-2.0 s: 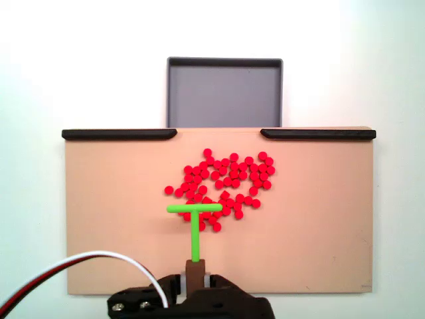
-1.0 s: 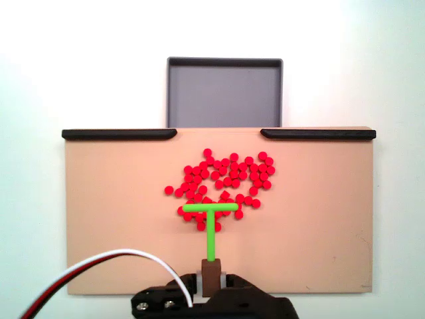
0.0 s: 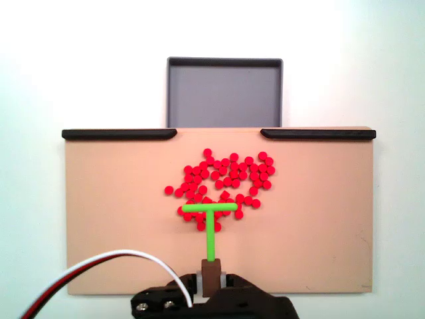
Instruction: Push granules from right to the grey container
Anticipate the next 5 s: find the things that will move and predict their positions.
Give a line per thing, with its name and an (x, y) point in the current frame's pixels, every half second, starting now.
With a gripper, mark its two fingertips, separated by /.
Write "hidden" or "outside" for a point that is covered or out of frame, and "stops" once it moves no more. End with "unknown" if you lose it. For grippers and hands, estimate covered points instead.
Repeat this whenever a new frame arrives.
green T-shaped pusher with brown handle: (211, 245) (210, 245) (215, 246) (224, 247) (233, 248) (260, 257) (297, 277) (325, 262) (332, 224) (330, 198) (322, 193)
black robot gripper: (199, 274)/(223, 274) (198, 274)/(223, 274) (205, 276)/(230, 274) (217, 278)/(242, 273) (230, 280)/(254, 273) (265, 291)/(288, 277) (313, 306)/(329, 287) (348, 287)/(359, 265) (355, 247)/(366, 225) (354, 219)/(363, 198) (347, 214)/(356, 192)

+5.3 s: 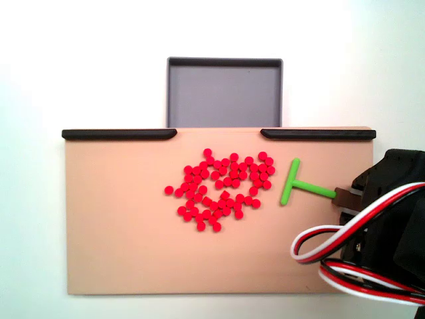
green T-shaped pusher with brown handle: (317, 189) (313, 186) (308, 184) (304, 182) (299, 182) (295, 181) (292, 180) (289, 180) (287, 179) stops
black robot gripper: (343, 210)/(351, 189) (338, 206)/(346, 185) (333, 203)/(341, 182) (329, 201)/(337, 180) (325, 200)/(333, 179) (321, 199)/(329, 178) (318, 198)/(325, 177) (315, 197)/(322, 176) (313, 197)/(320, 175) stops

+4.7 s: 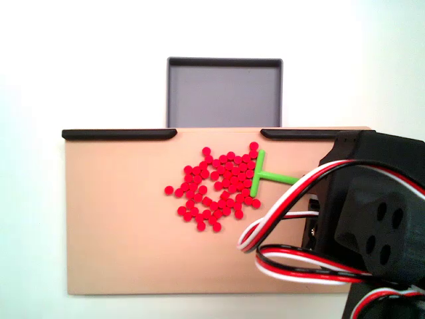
green T-shaped pusher with brown handle: (284, 179) (284, 179) (283, 179) (280, 178) (281, 177) (281, 175) (281, 173) (276, 171) (273, 170) (275, 170) (296, 174)
black robot gripper: (310, 196)/(317, 175) (310, 196)/(317, 175) (309, 196)/(317, 175) (307, 195)/(314, 174) (307, 195)/(315, 174) (306, 194)/(315, 173) (304, 193)/(314, 173) (299, 192)/(309, 171) (296, 191)/(305, 170) (298, 191)/(309, 171) (311, 204)/(329, 185)

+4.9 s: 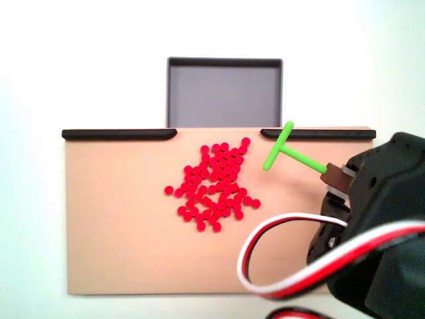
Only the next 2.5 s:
green T-shaped pusher with brown handle: (309, 162) (260, 205) (217, 241) (207, 242) (210, 242) (213, 242)
black robot gripper: (330, 190)/(345, 167) (258, 242)/(286, 234) (207, 273)/(233, 270) (195, 274)/(221, 272) (197, 273)/(223, 272) (200, 272)/(225, 272)

